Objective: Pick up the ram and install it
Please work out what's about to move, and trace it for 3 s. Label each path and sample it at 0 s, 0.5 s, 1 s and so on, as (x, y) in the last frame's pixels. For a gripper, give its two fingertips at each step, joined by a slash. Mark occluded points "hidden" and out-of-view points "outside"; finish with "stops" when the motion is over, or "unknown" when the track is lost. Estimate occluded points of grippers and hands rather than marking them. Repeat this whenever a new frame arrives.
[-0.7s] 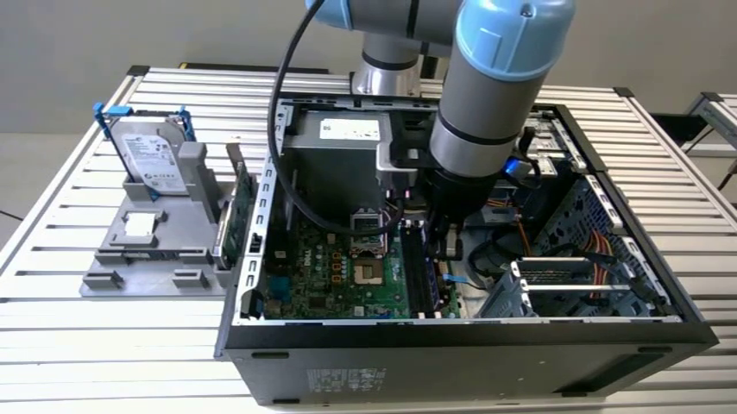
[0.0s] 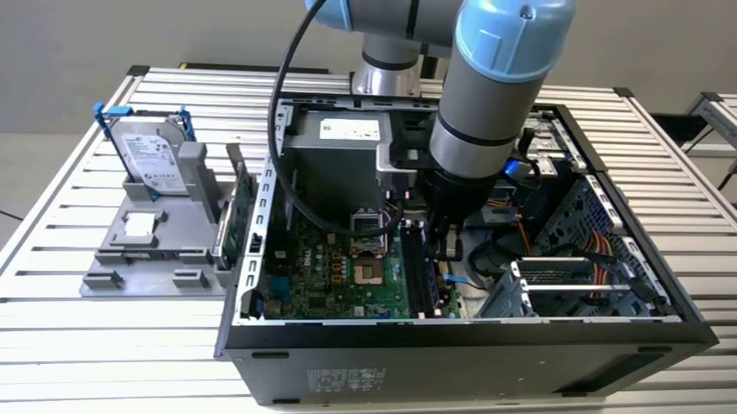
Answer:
gripper: (430, 255)/(430, 255) (433, 246)/(433, 246) (436, 238)/(436, 238) (438, 232)/(438, 232) (441, 224)/(441, 224) (444, 218)/(444, 218) (445, 213)/(445, 213)

